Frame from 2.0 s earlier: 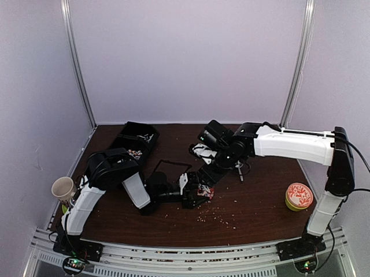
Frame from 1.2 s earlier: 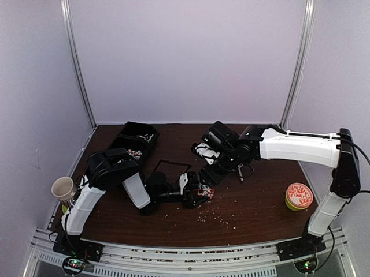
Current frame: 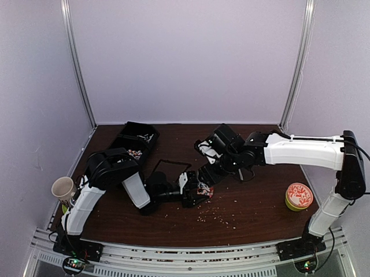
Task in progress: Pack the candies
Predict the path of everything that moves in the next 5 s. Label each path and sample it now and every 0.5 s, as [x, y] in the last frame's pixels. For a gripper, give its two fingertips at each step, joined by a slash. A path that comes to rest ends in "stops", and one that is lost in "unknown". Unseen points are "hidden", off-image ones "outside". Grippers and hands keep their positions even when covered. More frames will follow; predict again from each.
robot's right gripper: [200, 179]/[213, 170] [200, 179]/[212, 170] [200, 182]/[212, 171] [200, 182]/[212, 171] [198, 178]/[212, 170] [197, 180]/[212, 170] [198, 183]/[216, 170] [207, 178]/[222, 167] [197, 165]/[205, 160] [200, 169]/[205, 166] [204, 170]/[208, 168]

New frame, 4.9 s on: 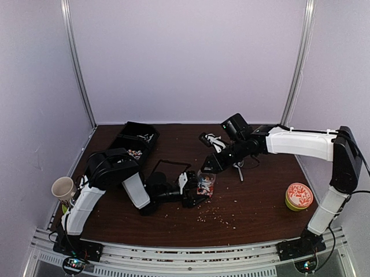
robot's right gripper: [202, 170]/[207, 168] [208, 169]/[210, 169] [213, 173]/[214, 172] [218, 181]/[220, 180] [203, 159]/[210, 157] [201, 170]/[206, 168] [200, 174]/[204, 171] [204, 172]/[206, 170] [210, 174]/[212, 173] [219, 188]/[221, 186] [221, 167]/[234, 151]

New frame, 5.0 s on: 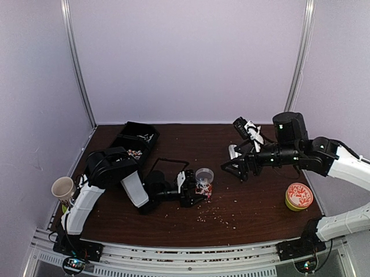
clear plastic candy jar: [204, 183] [202, 186] [202, 188] [203, 189] [203, 189] [203, 187] [203, 186] [202, 184] [202, 186] [204, 191] [204, 192]
robot's left gripper: [203, 184]/[206, 196] [203, 186]/[203, 199] [204, 189]/[203, 202] [205, 189]/[203, 202] [205, 189]/[204, 202] [204, 187]/[204, 200] [203, 185]/[204, 198] [202, 183]/[204, 195] [202, 185]/[204, 198] [206, 192]/[203, 204] [206, 193]/[203, 205]
robot's right gripper: [222, 166]/[234, 150] [213, 179]/[223, 158] [202, 189]/[211, 168] [196, 185]/[203, 167] [198, 186]/[203, 173] [198, 184]/[204, 172] [199, 181]/[207, 170] [198, 177]/[208, 168] [198, 173]/[212, 155] [203, 190]/[208, 167] [203, 193]/[208, 173]

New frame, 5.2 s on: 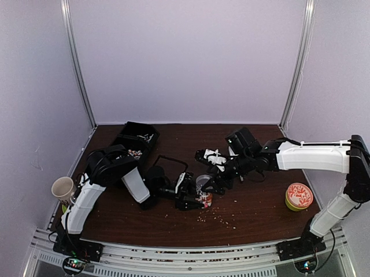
clear plastic candy jar: [204, 192] [204, 190] [204, 188] [203, 188] [202, 186] [202, 184] [202, 182] [202, 182] [204, 179] [214, 161] [231, 134]
clear round jar lid: [205, 181] [205, 179] [205, 177] [204, 177] [203, 175] [203, 173] [202, 172] [202, 171] [204, 169] [214, 149] [232, 122]
robot's left gripper: [206, 193]/[203, 205] [206, 190]/[204, 203] [205, 188]/[205, 200] [204, 188]/[204, 200] [204, 186]/[204, 199] [202, 182]/[204, 195] [201, 180]/[204, 195] [200, 179]/[204, 196] [199, 178]/[204, 196] [198, 178]/[203, 195] [196, 176]/[203, 192]
robot's right gripper: [202, 190]/[206, 173] [201, 187]/[205, 175] [200, 184]/[207, 172] [199, 184]/[207, 173] [199, 183]/[209, 171] [196, 177]/[209, 164] [195, 177]/[209, 165] [196, 179]/[207, 169] [198, 177]/[209, 167] [206, 153]/[219, 145] [228, 125]/[242, 120]

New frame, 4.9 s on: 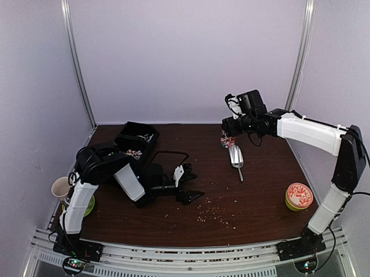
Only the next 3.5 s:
clear plastic candy jar: [228, 134] [252, 129] [254, 140] [254, 144] stops
clear round jar lid: [229, 123] [254, 118] [255, 129] [255, 134] stops
robot's left gripper: [196, 176]/[203, 193] [194, 159]/[205, 174] [167, 143]/[185, 156] [130, 146]/[151, 155] [119, 146]/[141, 153] [111, 146]/[134, 152] [103, 150]/[125, 156] [94, 154]/[116, 160]
robot's right gripper: [224, 127]/[237, 122] [248, 120]/[262, 118] [249, 132]/[262, 130] [249, 136]/[262, 135] [246, 137]/[266, 135] [244, 126]/[266, 123] [245, 148]/[266, 139] [255, 157]/[273, 146]

